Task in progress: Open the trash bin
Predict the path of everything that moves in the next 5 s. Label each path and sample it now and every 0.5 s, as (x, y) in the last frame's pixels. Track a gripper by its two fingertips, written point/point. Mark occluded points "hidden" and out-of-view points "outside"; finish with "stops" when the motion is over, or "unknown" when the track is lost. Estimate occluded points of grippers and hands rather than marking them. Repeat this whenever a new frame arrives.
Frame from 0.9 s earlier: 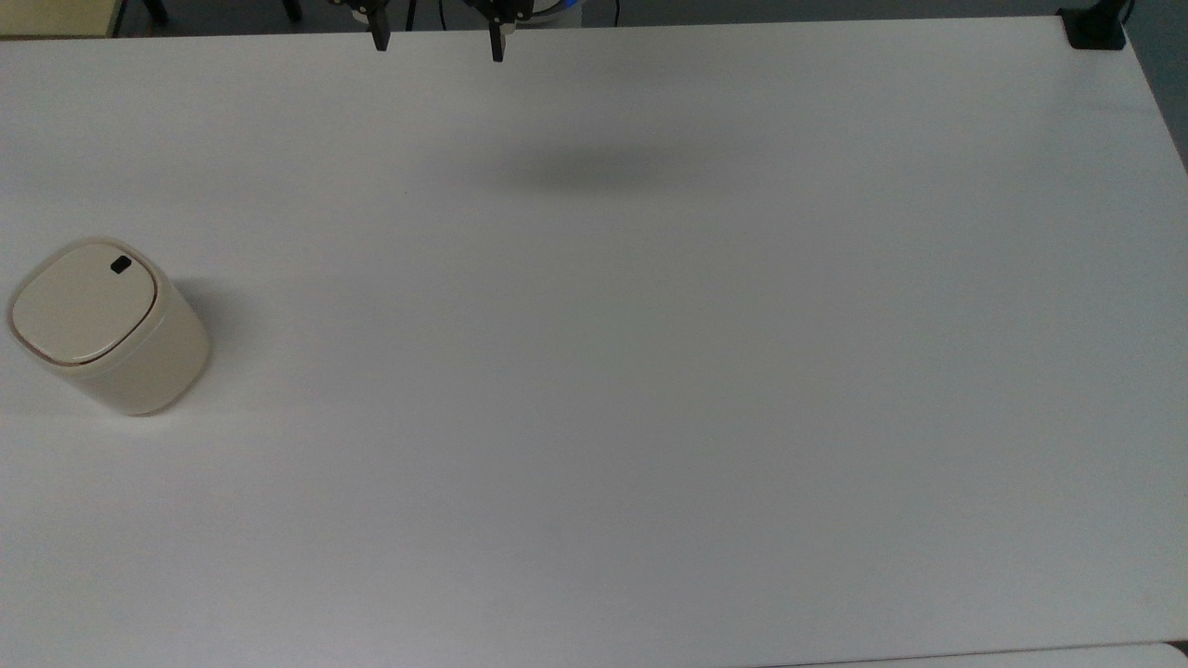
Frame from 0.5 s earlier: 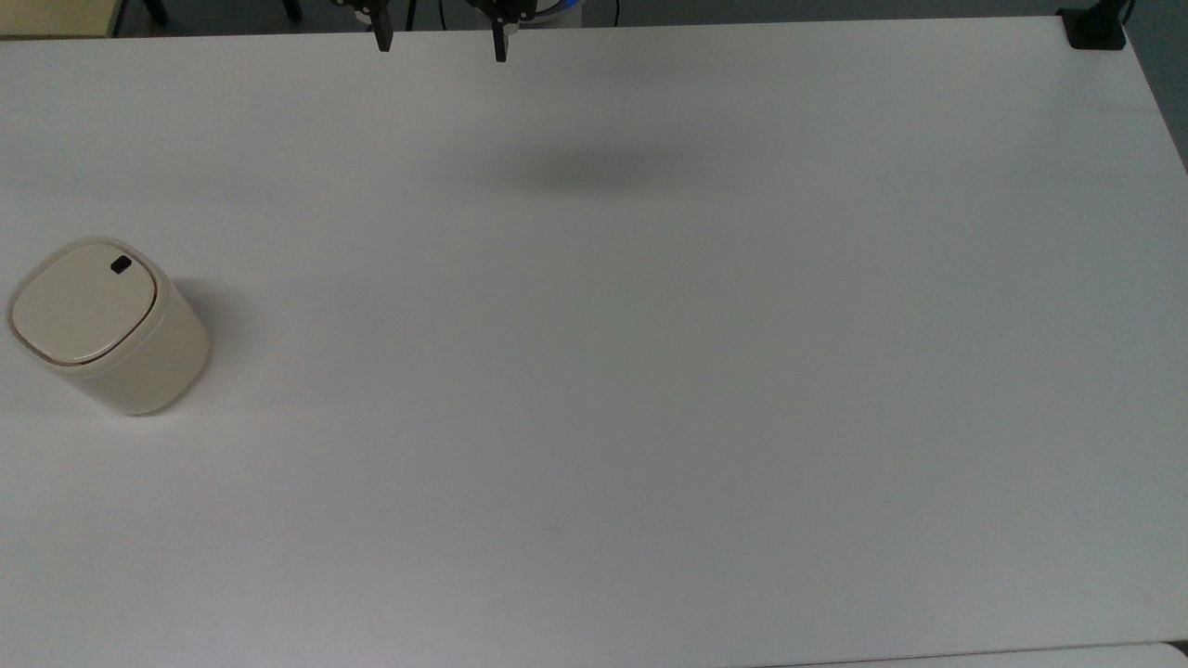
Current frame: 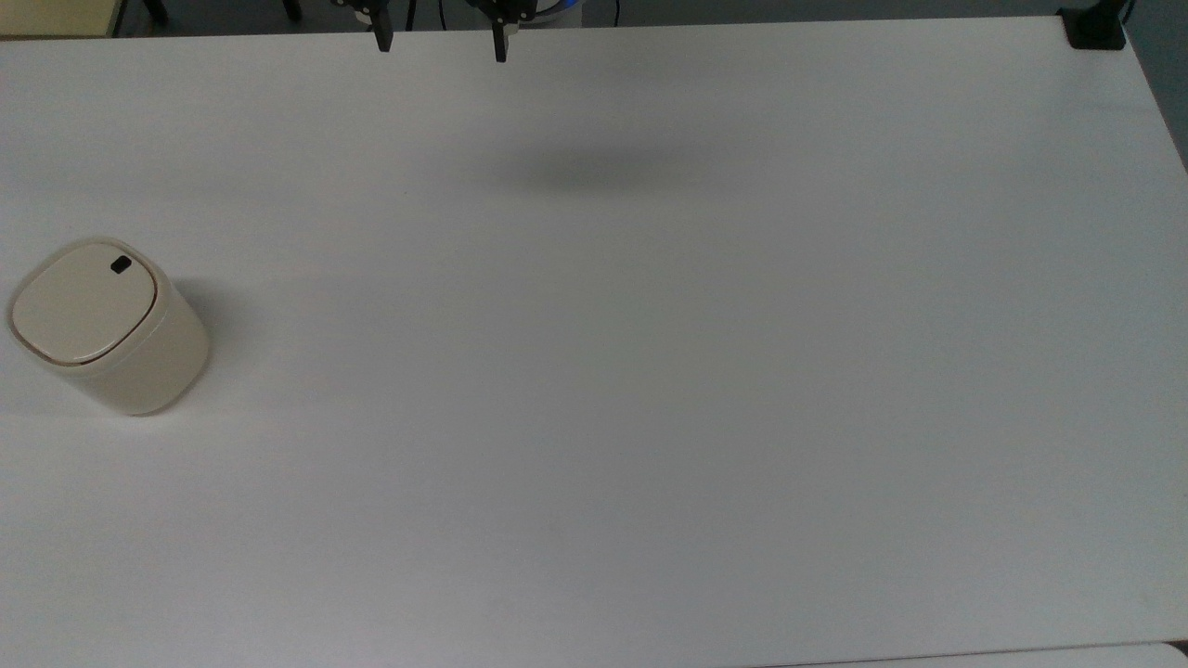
gripper: (390, 45)/(496, 55) (390, 46)/(496, 56) (386, 46)/(492, 55) (279, 62)/(373, 73) (197, 161)/(210, 166) (110, 220)/(111, 221) (100, 259)/(100, 259) (104, 280)/(104, 281) (102, 279)/(103, 280) (103, 188)/(104, 188) (264, 97)/(265, 98)

